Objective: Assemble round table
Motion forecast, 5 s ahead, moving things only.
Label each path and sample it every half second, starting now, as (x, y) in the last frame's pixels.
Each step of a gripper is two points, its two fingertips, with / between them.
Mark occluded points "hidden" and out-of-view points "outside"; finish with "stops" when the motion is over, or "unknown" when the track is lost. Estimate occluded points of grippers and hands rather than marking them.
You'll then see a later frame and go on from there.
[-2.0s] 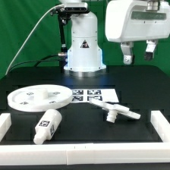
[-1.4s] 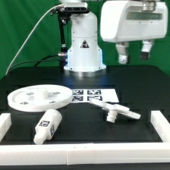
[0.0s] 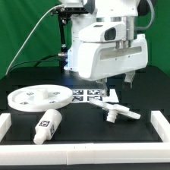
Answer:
white cross-shaped table base: (114, 110) (114, 110) (114, 110) (113, 110) (125, 96) (129, 90) (121, 95) stops
gripper: (107, 95)/(125, 89) (110, 110)/(127, 103) (104, 117)/(120, 110) (107, 116)/(117, 111) (114, 104)/(124, 100) (124, 95)/(134, 91) (116, 98)/(128, 94) (116, 100)/(128, 97) (113, 101)/(131, 96) (101, 90)/(120, 84) (92, 85)/(110, 79)

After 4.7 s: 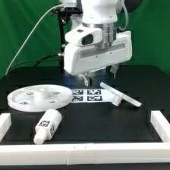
white round tabletop: (40, 98) (40, 98) (40, 98) (40, 98) (40, 98) (40, 98) (41, 98) (44, 93) (49, 89) (52, 91) (58, 97)
gripper: (94, 85)/(113, 79) (91, 85)/(110, 79) (55, 84)/(73, 77) (46, 89)/(64, 82) (34, 95)/(51, 89) (29, 96)/(46, 90) (31, 98)/(46, 92) (34, 96)/(44, 93) (41, 88)/(52, 84) (42, 87)/(54, 83) (44, 92)/(56, 88)

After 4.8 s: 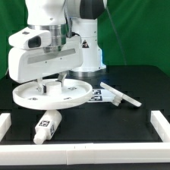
white round tabletop: (53, 94) (67, 100) (76, 104) (94, 113) (109, 121) (113, 127) (112, 125) (112, 127) (114, 129) stops
gripper: (44, 91)/(56, 87) (48, 94)/(61, 90) (62, 102)/(75, 98) (88, 110)/(102, 105) (92, 114)/(106, 109) (102, 124)/(115, 119) (102, 122)/(114, 118) (101, 123)/(113, 119) (103, 127)/(116, 123) (100, 129)/(118, 122) (97, 116)/(120, 110)

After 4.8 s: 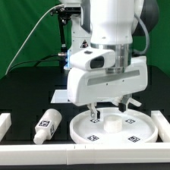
white cylindrical table leg: (48, 126) (48, 126) (48, 126) (48, 126) (48, 126) (48, 126) (48, 126) (48, 126) (46, 116) (45, 106) (51, 103)
gripper: (98, 119)/(120, 113) (97, 116)/(120, 110) (72, 109)/(96, 103) (67, 111)/(87, 103) (61, 112)/(81, 103) (48, 108)/(76, 104) (41, 110)/(69, 109) (34, 124)/(62, 123) (39, 125)/(57, 124) (32, 104)/(48, 101) (35, 106)/(47, 102)

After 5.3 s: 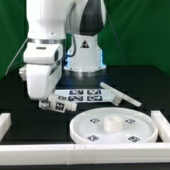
white cylindrical table leg: (57, 103) (51, 100) (48, 97) (47, 100) (47, 101) (47, 102) (47, 103) (50, 104) stops
gripper: (45, 107)/(48, 102) (42, 106)/(40, 100) (48, 104)/(38, 99) (51, 106)/(36, 103) (51, 106)/(37, 104) (52, 108)/(38, 105) (52, 109)/(37, 106) (55, 109)/(33, 104) (51, 92)/(28, 86) (42, 94)/(27, 86) (38, 94)/(35, 88)

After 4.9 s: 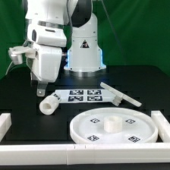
gripper: (39, 94)/(34, 87) (35, 95)/(41, 89) (38, 94)/(60, 91) (41, 93)/(67, 92) (44, 96)/(69, 97) (36, 95)/(61, 95) (40, 96)/(63, 95) (31, 100)/(54, 99) (36, 96)/(58, 97) (34, 98)/(56, 99) (41, 104)/(62, 106)

